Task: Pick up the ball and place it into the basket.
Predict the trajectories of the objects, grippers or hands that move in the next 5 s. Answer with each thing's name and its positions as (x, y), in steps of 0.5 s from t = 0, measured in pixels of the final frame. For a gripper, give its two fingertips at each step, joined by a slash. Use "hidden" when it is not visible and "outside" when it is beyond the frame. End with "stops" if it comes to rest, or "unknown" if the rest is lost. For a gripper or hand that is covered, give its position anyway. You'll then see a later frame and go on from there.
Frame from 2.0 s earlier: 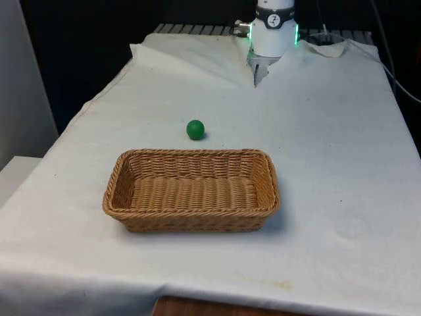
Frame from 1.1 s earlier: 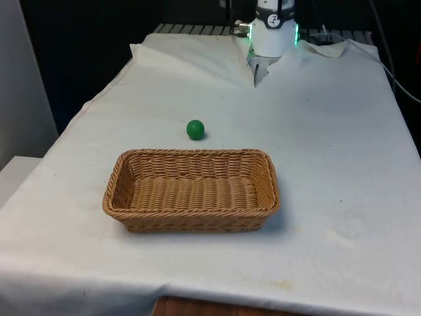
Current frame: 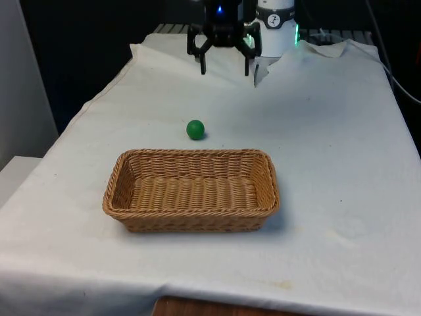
green ball: (195, 130) (195, 130) (195, 130) (195, 130) (195, 130) (195, 130) (195, 130) (195, 123) (191, 109) (186, 95) (184, 82)
black two-finger gripper: (203, 73)/(247, 74) (192, 92)/(234, 94) (183, 105)/(224, 108) (181, 116)/(221, 120) (180, 123)/(220, 128) (181, 128)/(215, 132) (183, 132)/(209, 135) (184, 128)/(205, 131) (180, 115)/(202, 117) (175, 102)/(199, 103) (172, 89)/(197, 90)

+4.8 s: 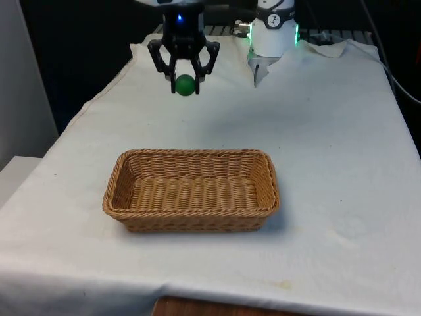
green ball: (185, 86) (184, 76) (189, 85) (199, 109) (205, 132) (211, 155) (212, 174) (196, 173) (180, 173) stops
black two-finger gripper: (173, 92)/(197, 93) (171, 84)/(197, 84) (176, 92)/(203, 93) (185, 117)/(213, 119) (190, 139)/(219, 141) (195, 160)/(225, 162) (198, 174)/(231, 176) (193, 157)/(235, 158) (189, 139)/(240, 140) (190, 122)/(242, 123) (193, 105)/(244, 105)

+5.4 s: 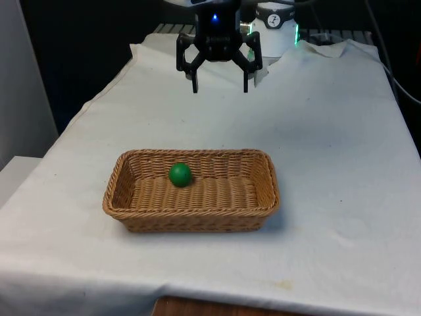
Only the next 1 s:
black two-finger gripper: (195, 92)/(246, 92) (199, 86)/(247, 86) (203, 82)/(249, 80)

